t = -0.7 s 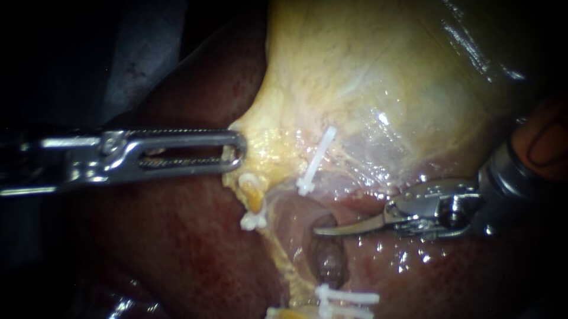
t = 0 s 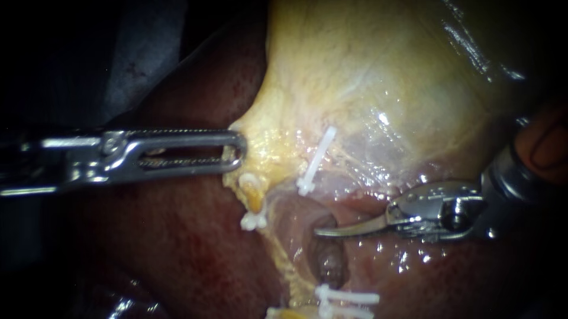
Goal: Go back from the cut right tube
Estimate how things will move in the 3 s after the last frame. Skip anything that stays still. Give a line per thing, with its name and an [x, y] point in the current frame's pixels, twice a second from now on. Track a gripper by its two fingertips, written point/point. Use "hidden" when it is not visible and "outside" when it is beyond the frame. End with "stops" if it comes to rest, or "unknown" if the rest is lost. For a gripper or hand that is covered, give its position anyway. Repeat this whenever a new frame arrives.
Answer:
yellow gallbladder: [377, 92] [377, 92] [377, 92] [377, 92] [379, 91] [388, 91] [392, 92]
left gripper: [246, 149]/[241, 153] [246, 149]/[241, 153] [246, 149]/[241, 153] [247, 150]/[243, 154] [255, 152]/[251, 156] [286, 165]/[280, 165] [301, 173]/[294, 172]
right gripper: [314, 231]/[315, 234] [319, 230]/[322, 242] [323, 228]/[328, 251] [367, 186]/[375, 211] [390, 147]/[400, 184] stops

